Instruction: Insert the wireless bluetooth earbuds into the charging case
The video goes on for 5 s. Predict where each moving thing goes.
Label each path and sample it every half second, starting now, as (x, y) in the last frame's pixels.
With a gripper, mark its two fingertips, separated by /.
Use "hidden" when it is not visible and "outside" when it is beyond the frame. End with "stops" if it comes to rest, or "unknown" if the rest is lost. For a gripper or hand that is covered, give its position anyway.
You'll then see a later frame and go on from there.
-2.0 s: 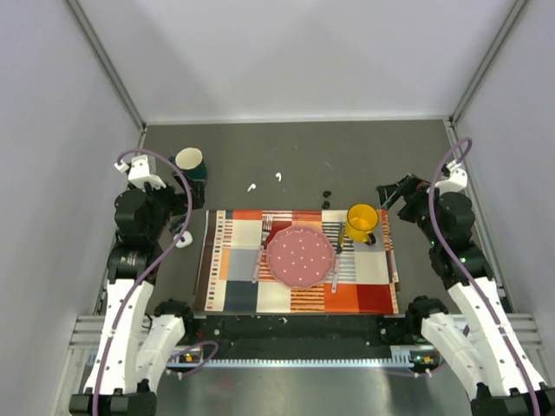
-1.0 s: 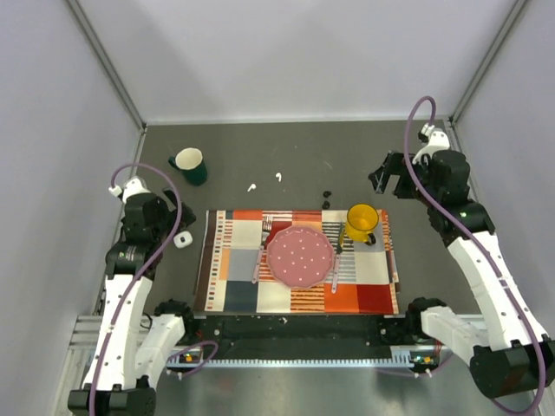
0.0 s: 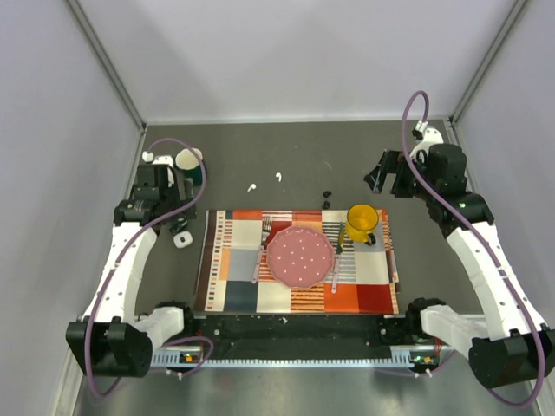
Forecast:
black charging case: (178, 225) (178, 225) (178, 225) (178, 225) (178, 225) (178, 225) (178, 225) (178, 225) (176, 209) (214, 191) (253, 204)
robot's left gripper: (157, 216)/(189, 211) (160, 218)/(191, 216) (166, 214)/(193, 217) (160, 216)/(186, 220) (163, 219)/(185, 224) (167, 222)/(187, 226) (171, 225)/(188, 228) (174, 225)/(185, 227) (173, 210)/(185, 212) (210, 187)/(221, 195) (253, 203)/(261, 214)
robot's right gripper: (366, 177)/(395, 179) (366, 178)/(395, 179) (366, 179)/(395, 180) (369, 184)/(398, 185) (371, 186)/(401, 187) (371, 188)/(402, 189) (372, 188)/(402, 189) (372, 188)/(402, 189) (368, 189)/(397, 190) (344, 196)/(362, 201) (313, 212)/(329, 213)

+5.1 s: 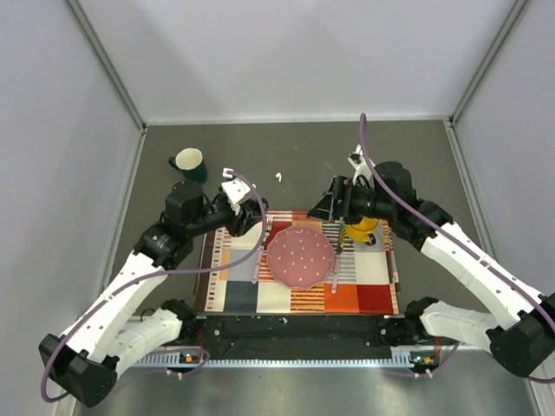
black charging case: (259, 206) (274, 217) (280, 217) (283, 217) (284, 217) (286, 213) (299, 201) stops
robot's left gripper: (256, 204)/(264, 215) (270, 213)/(277, 226) (276, 216)/(283, 228) (280, 216)/(286, 229) (279, 215)/(286, 228) (272, 203)/(290, 231) (252, 192)/(273, 217) (263, 183)/(267, 202) (284, 195)/(282, 217) (293, 194)/(294, 209) (297, 193)/(299, 206)
robot's right gripper: (308, 213)/(324, 214) (289, 207)/(304, 208) (279, 212)/(291, 212) (280, 214)/(289, 214) (282, 217)/(286, 216) (286, 211)/(290, 210) (307, 200)/(310, 199) (311, 202)/(312, 198) stops

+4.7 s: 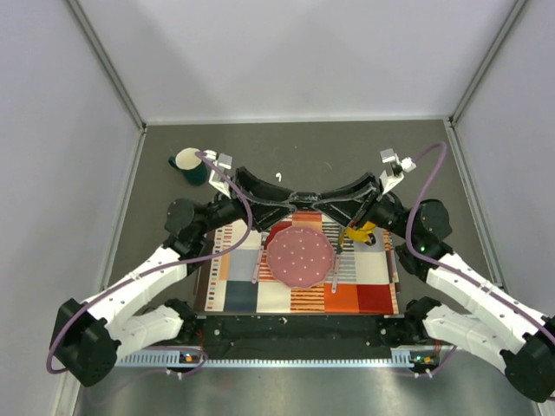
black charging case: (303, 200) (302, 200) (301, 200) (301, 201) (294, 200) (284, 199) stops
robot's left gripper: (294, 193)/(296, 206) (300, 193)/(302, 204) (303, 196)/(304, 205) (304, 197)/(305, 204) (285, 196)/(289, 205) (282, 196)/(287, 204) (283, 195)/(288, 203) (284, 195)/(288, 203) (284, 196)/(288, 205) (281, 194)/(290, 210) (278, 187)/(289, 209)
robot's right gripper: (313, 200)/(314, 196) (311, 201)/(311, 196) (310, 200)/(311, 196) (310, 200)/(311, 196) (309, 195)/(316, 186) (289, 189)/(293, 200) (287, 194)/(290, 203) (287, 196)/(289, 202) stops

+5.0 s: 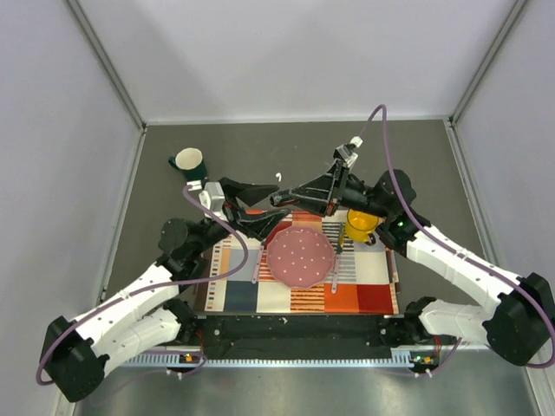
black charging case: (283, 198) (282, 197) (283, 197) (283, 198) (282, 198) (282, 198) (283, 198) (279, 202) (276, 207) (278, 213) (279, 220)
robot's left gripper: (278, 187)/(289, 208) (282, 188)/(290, 204) (284, 189)/(291, 202) (286, 190)/(293, 203) (288, 190)/(295, 204) (290, 189)/(296, 203) (292, 193)/(296, 200) (291, 193)/(295, 201) (281, 201)/(285, 210) (284, 209)/(287, 219) (286, 213)/(288, 222)
robot's right gripper: (289, 192)/(288, 198) (290, 192)/(288, 198) (290, 192)/(288, 198) (290, 192)/(288, 198) (290, 192)/(288, 198) (290, 192)/(288, 198) (290, 192)/(288, 199) (291, 195)/(291, 206) (298, 207)/(308, 197) (288, 217)/(300, 203) (286, 217)/(298, 205)

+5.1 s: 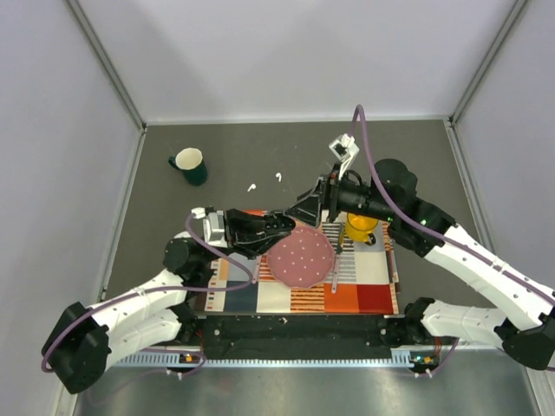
black charging case: (279, 222) (272, 227) (253, 229) (252, 230) (258, 224) (250, 220) stops
robot's left gripper: (287, 221)/(290, 231) (279, 226)/(282, 235) (259, 228)/(263, 237) (259, 230)/(263, 239) (266, 222)/(270, 231) (258, 219)/(263, 228) stops
robot's right gripper: (284, 209)/(297, 198) (278, 203)/(290, 194) (307, 174)/(324, 178) (324, 171)/(336, 173) (328, 182)/(335, 183) (331, 191)/(337, 192) (328, 200)/(334, 201) (329, 206)/(334, 206) (327, 205)/(332, 206) (326, 206)/(329, 206) (323, 205)/(326, 205)

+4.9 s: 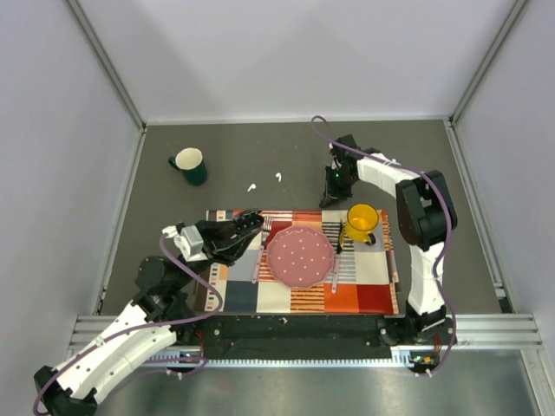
black charging case: (248, 220) (248, 220) (247, 220) (247, 220) (246, 220) (246, 220) (246, 220) (253, 223) (259, 226) (266, 230) (269, 231)
black earbud: (323, 205) (320, 203) (316, 203) (315, 203) (315, 203) (313, 203) (311, 202) (311, 205) (311, 208) (307, 215) (296, 225)
robot's left gripper: (255, 218)/(260, 227) (255, 218)/(260, 226) (255, 218)/(260, 226) (253, 218)/(259, 226) (253, 218)/(259, 226) (253, 218)/(259, 226) (253, 218)/(259, 226) (253, 218)/(259, 226) (257, 221)/(263, 229) (273, 230)/(276, 239) (277, 232)/(279, 242)
robot's right gripper: (323, 205)/(326, 205) (323, 204)/(323, 204) (319, 202)/(322, 202) (316, 199)/(319, 200) (315, 199)/(319, 199) (313, 200)/(317, 201) (312, 200)/(312, 201) (308, 184)/(308, 184) (312, 180)/(312, 180) (310, 213)/(310, 213) (294, 228)/(294, 228)

